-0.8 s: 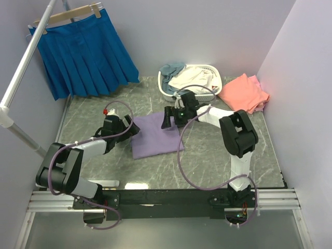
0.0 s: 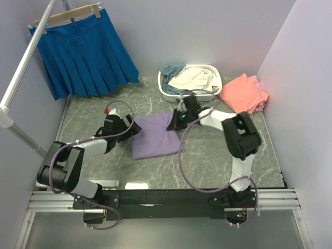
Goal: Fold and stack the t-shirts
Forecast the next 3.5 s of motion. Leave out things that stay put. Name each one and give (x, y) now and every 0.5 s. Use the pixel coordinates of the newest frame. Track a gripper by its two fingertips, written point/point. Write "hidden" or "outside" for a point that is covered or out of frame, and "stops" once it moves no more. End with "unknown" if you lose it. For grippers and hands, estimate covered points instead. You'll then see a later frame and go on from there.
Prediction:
folded purple t-shirt: (156, 135) (208, 100) (233, 87) (239, 94) (243, 96) (245, 96) stops
robot's left gripper: (128, 134)/(141, 128) (130, 133)/(143, 127) (132, 132)/(145, 126) (134, 133)/(146, 128) (136, 132)/(148, 127) (135, 132)/(147, 128) (130, 128)/(143, 123) (118, 118)/(133, 112)
robot's right gripper: (168, 129)/(169, 129) (224, 68)/(225, 68) (242, 70)/(243, 71) (256, 98)/(257, 99) (245, 94)/(255, 107) (234, 83)/(245, 94) (224, 85)/(238, 94) (193, 100)/(209, 101)

